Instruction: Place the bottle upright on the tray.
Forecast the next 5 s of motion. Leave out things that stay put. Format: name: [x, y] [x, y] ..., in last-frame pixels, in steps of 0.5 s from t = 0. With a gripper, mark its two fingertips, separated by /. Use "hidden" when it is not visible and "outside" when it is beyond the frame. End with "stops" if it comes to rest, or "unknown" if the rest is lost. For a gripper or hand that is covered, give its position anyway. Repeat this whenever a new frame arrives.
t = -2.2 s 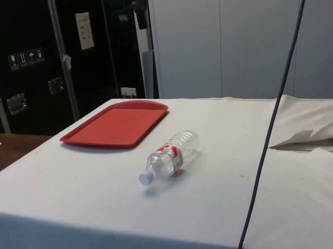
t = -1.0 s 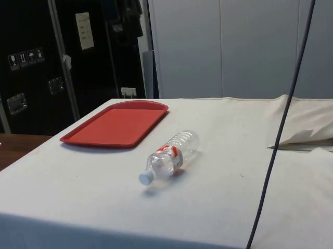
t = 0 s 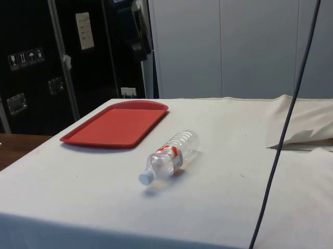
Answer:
black robot gripper: [140, 60]/[133, 53] [145, 68]/[134, 59] [149, 76]/[134, 66] [153, 86]/[136, 75] [157, 95]/[138, 84] [160, 102]/[141, 90] [163, 103]/[143, 92] [168, 103]/[145, 93] [172, 105]/[146, 96] [175, 110]/[148, 101] [178, 121]/[149, 111]

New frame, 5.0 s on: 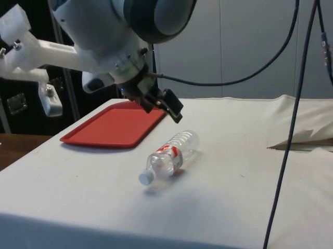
black robot gripper: [178, 121]/[149, 111] [177, 131]/[147, 122] [177, 142]/[147, 134] [179, 150]/[148, 142] [180, 153]/[149, 145] [181, 157]/[150, 150] [181, 153]/[150, 147] [181, 152]/[150, 145] [183, 154]/[152, 147] [184, 156]/[153, 150] [186, 159]/[155, 152]

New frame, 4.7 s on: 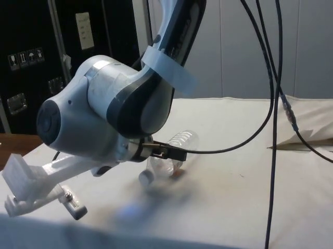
clear plastic bottle: [172, 155] [172, 155] [171, 153] [170, 145] [169, 136] [168, 126] [162, 107] [157, 98] [154, 94] [153, 91] [154, 89]
black robot gripper: [185, 157]/[154, 150] [186, 160]/[156, 153] [186, 158]/[156, 151] [182, 152]/[156, 143] [178, 145]/[157, 136] [174, 137]/[157, 126] [169, 118]/[152, 107] [164, 109]/[148, 98] [161, 105]/[146, 94] [159, 101]/[144, 91] [159, 99]/[145, 89]

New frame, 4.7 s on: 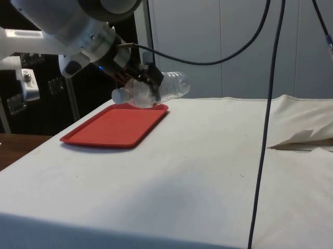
clear plastic bottle: [152, 89] [155, 90] [158, 90] [161, 90] [165, 86] [170, 83] [169, 82] [164, 85] [166, 79] [163, 66] [160, 52]
black robot gripper: [158, 100]/[144, 89] [160, 99]/[146, 89] [163, 98]/[149, 88] [166, 97]/[152, 87] [170, 94]/[157, 83] [174, 90]/[162, 79] [172, 89]/[160, 79] [167, 92]/[156, 81] [169, 85]/[158, 75] [166, 71]/[156, 61] [163, 56]/[153, 47]

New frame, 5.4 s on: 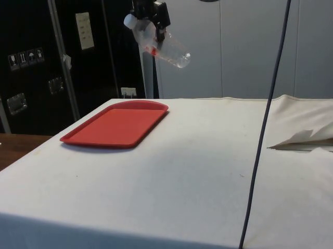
clear plastic bottle: [158, 42] [149, 42] [139, 44] [128, 48] [120, 52] [115, 54] [112, 55] [110, 57] [106, 60] [101, 63] [100, 68]
black robot gripper: [159, 47]/[150, 38] [151, 46]/[143, 38] [140, 48]/[134, 40] [130, 50]/[125, 43] [121, 52]/[118, 46] [115, 54]/[114, 48] [112, 55]/[111, 50] [110, 57]/[109, 51] [105, 60]/[105, 54] [100, 63]/[101, 57] [98, 68]/[100, 62]

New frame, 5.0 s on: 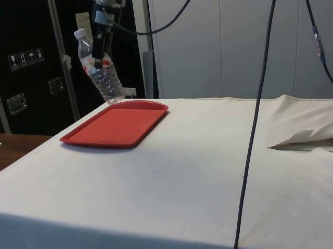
clear plastic bottle: [100, 68] [99, 73] [96, 75] [93, 76] [92, 76] [98, 79] [102, 82] [104, 83] [107, 83] [110, 84] [110, 87]
black robot gripper: [98, 68]/[100, 62] [97, 73]/[99, 66] [93, 75]/[97, 69] [90, 76]/[95, 70] [89, 76]/[94, 70] [96, 80]/[100, 73] [100, 84]/[105, 77] [102, 84]/[107, 77] [104, 84]/[109, 77] [108, 85]/[113, 78] [108, 87]/[113, 81]

